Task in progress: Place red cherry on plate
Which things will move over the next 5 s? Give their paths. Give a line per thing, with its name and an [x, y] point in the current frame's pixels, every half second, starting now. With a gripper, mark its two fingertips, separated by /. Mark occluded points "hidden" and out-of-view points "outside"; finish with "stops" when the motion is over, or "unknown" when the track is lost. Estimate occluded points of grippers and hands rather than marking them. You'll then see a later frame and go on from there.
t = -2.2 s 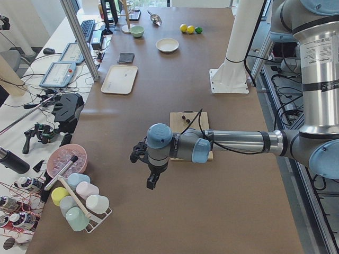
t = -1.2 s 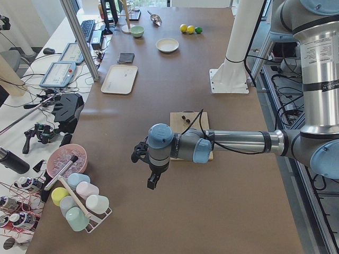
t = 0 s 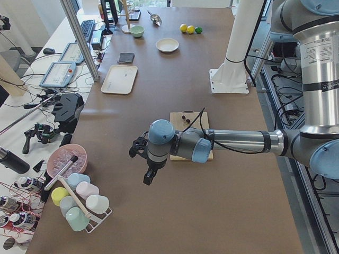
pair of dark red cherries: [186, 120] [186, 120] hidden hidden [186, 120] [186, 120] [186, 119] [186, 118] [185, 118] [184, 114] [183, 109]
robot's left gripper: [149, 182]/[159, 166] [155, 158]/[162, 142] [167, 139]/[172, 126] [180, 127]/[182, 115] [187, 127]/[189, 116] [188, 126]/[190, 117] [188, 125]/[189, 119] [188, 124]/[189, 120] [188, 121]/[188, 120] [186, 113]/[186, 112] [183, 107]/[184, 105]
robot's right gripper: [169, 4]/outside [170, 5]/[167, 1] [171, 8]/[168, 4] [171, 10]/[168, 6] [172, 12]/[169, 8] [172, 13]/[169, 9] [173, 13]/[170, 9] [172, 13]/[169, 9] [170, 14]/[167, 10] [164, 23]/[162, 19] [163, 36]/[161, 31]

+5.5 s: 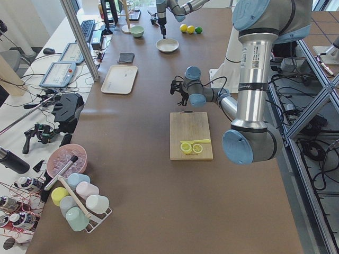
pair of dark red cherries: [181, 104] [180, 100] [180, 96] [179, 92] [178, 83] [178, 76] [181, 78] [182, 80] [184, 81] stops
round cream plate: [167, 45] [167, 46] [167, 48] [167, 49] [174, 65] [181, 80] stops
robot's left gripper: [183, 104]/[183, 103] [182, 103]/[183, 101] [182, 99]/[182, 98] [180, 87]/[180, 86] [179, 77]/[179, 75] [179, 76]/[179, 75] [182, 78]/[182, 76] [185, 80]/[184, 78] [186, 81]/[186, 79] [187, 82]/[186, 77] [180, 84]/[180, 75]
robot's right gripper: [164, 40]/[163, 35] [165, 41]/[164, 38] [166, 41]/[166, 41] [166, 46]/[166, 46] [174, 61]/[174, 61] [181, 73]/[181, 72] [181, 74]/[181, 73] [175, 65]/[176, 62] [174, 58]/[175, 54] [174, 57]/[174, 53] [170, 52]/[170, 48]

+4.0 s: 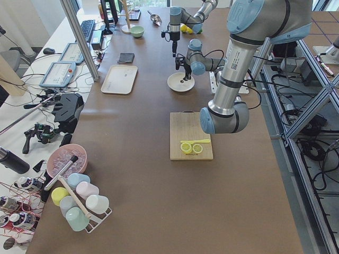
robot's left gripper: [186, 81]/[186, 79] [187, 82]/[186, 78] [181, 84]/[181, 74] [162, 94]/[165, 85] [144, 129]/[152, 118] [142, 176]/[154, 161] [147, 189]/[158, 173] [145, 188]/[156, 172] [144, 185]/[155, 169] stops
robot's right gripper: [174, 58]/[175, 54] [174, 57]/[174, 53] [170, 52]/[170, 48] [168, 43]/[167, 39] [169, 31]/[166, 27] [171, 22]/[168, 17] [171, 17]/[168, 12] [170, 13]/[167, 9] stops

